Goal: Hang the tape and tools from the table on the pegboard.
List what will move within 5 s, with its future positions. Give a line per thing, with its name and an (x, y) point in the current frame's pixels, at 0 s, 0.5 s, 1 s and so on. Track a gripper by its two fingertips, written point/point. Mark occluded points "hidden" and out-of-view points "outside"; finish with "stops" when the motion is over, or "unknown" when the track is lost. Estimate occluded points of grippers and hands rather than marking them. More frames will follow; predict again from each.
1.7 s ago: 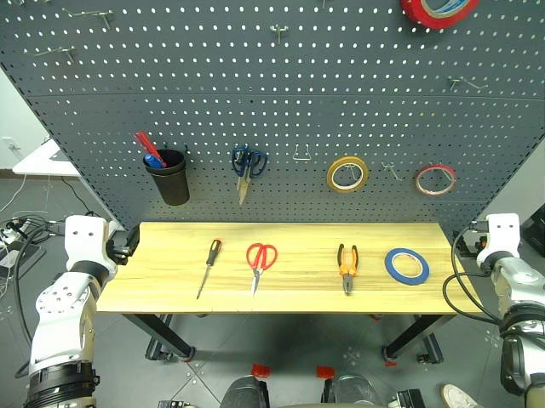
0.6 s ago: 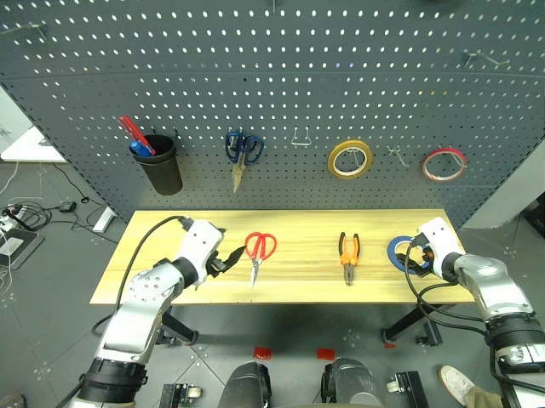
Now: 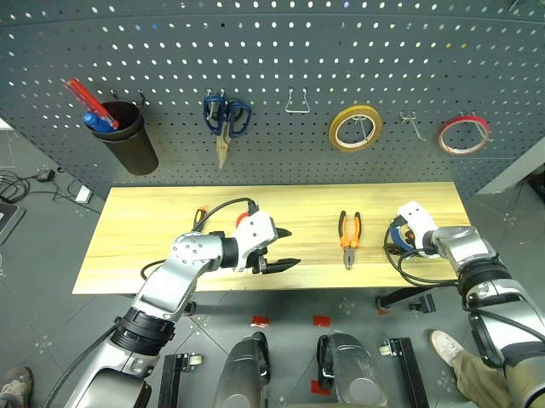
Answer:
blue tape roll: (411, 237) (435, 214) (448, 174) (427, 133) (398, 131) (399, 129) (400, 127) (397, 127) stops
orange-handled pliers: (349, 238) (354, 238) (354, 237) (348, 235) (346, 234) (343, 233) (341, 232) (336, 229) (315, 186) (277, 88) (256, 34)
left gripper: (292, 234)/(301, 260) (303, 216)/(315, 243) (316, 194)/(329, 223) (318, 182)/(332, 211) (291, 209)/(302, 237) (265, 243)/(270, 272) (265, 244)/(270, 274) (262, 235)/(269, 264) (230, 214)/(246, 236) (195, 180)/(221, 197) (203, 152)/(231, 170)
right gripper: (386, 247)/(410, 237) (414, 229)/(427, 223) (427, 196)/(432, 192) (405, 169)/(422, 158) (363, 198)/(393, 184) (331, 232)/(356, 231) (333, 237)/(350, 237) (335, 236)/(344, 235) (314, 200)/(323, 198) (276, 111)/(286, 108) (253, 57)/(266, 54)

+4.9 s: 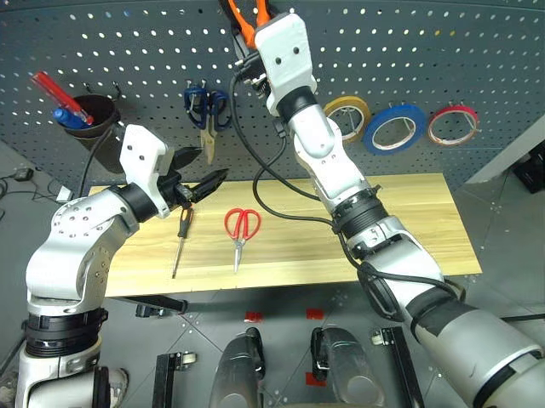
blue tape roll: (394, 129) (400, 128) (406, 127) (410, 126) (406, 125) (410, 126) (408, 129) (398, 127) (398, 127) (395, 126) (388, 125)
orange-handled pliers: (253, 31) (271, 46) (288, 62) (301, 74) (296, 75) (298, 77) (297, 81) (287, 80) (286, 80) (283, 80) (277, 81)
red-handled scissors: (241, 234) (243, 231) (246, 229) (247, 227) (246, 227) (246, 228) (244, 228) (229, 208) (205, 160) (197, 136) (198, 126)
left gripper: (203, 150)/(230, 168) (206, 160)/(235, 178) (210, 170)/(241, 187) (215, 190)/(246, 204) (225, 241)/(251, 242) (236, 246)/(251, 249) (236, 243)/(242, 244) (219, 226)/(224, 227) (193, 183)/(199, 183) (177, 180)/(193, 181) (157, 223)/(196, 223)
right gripper: (250, 53)/(261, 49) (265, 76)/(285, 71) (280, 99)/(309, 93) (290, 142)/(324, 132) (283, 241)/(308, 217) (279, 248)/(303, 223) (283, 244)/(306, 217) (278, 232)/(304, 198) (269, 214)/(298, 179) (263, 200)/(294, 168) (260, 207)/(290, 181)

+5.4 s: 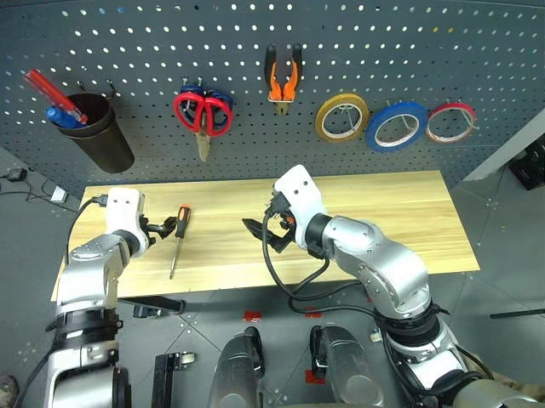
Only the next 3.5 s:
blue tape roll: (396, 126) (398, 116) (389, 116) (378, 133) (378, 143) (372, 146) (365, 148) (358, 149)
orange-handled pliers: (283, 80) (278, 65) (272, 65) (272, 89) (281, 102) (275, 107) (268, 110) (262, 113)
red-handled scissors: (203, 121) (192, 110) (186, 111) (194, 127) (207, 135) (204, 140) (198, 144) (195, 149)
black and orange screwdriver: (180, 235) (173, 231) (170, 235) (84, 184) (42, 70) (56, 69) (74, 112) (90, 148)
left gripper: (145, 219)/(176, 219) (162, 223)/(192, 223) (168, 227)/(176, 228) (78, 176)/(89, 177) (30, 51)/(44, 52) (44, 37)/(67, 40) (64, 74)/(105, 81) (91, 145)/(148, 151)
right gripper: (242, 219)/(272, 193) (211, 241)/(238, 203) (219, 239)/(242, 199) (216, 232)/(236, 185) (198, 199)/(226, 153) (193, 188)/(224, 144) (205, 187)/(237, 146) (234, 188)/(265, 152)

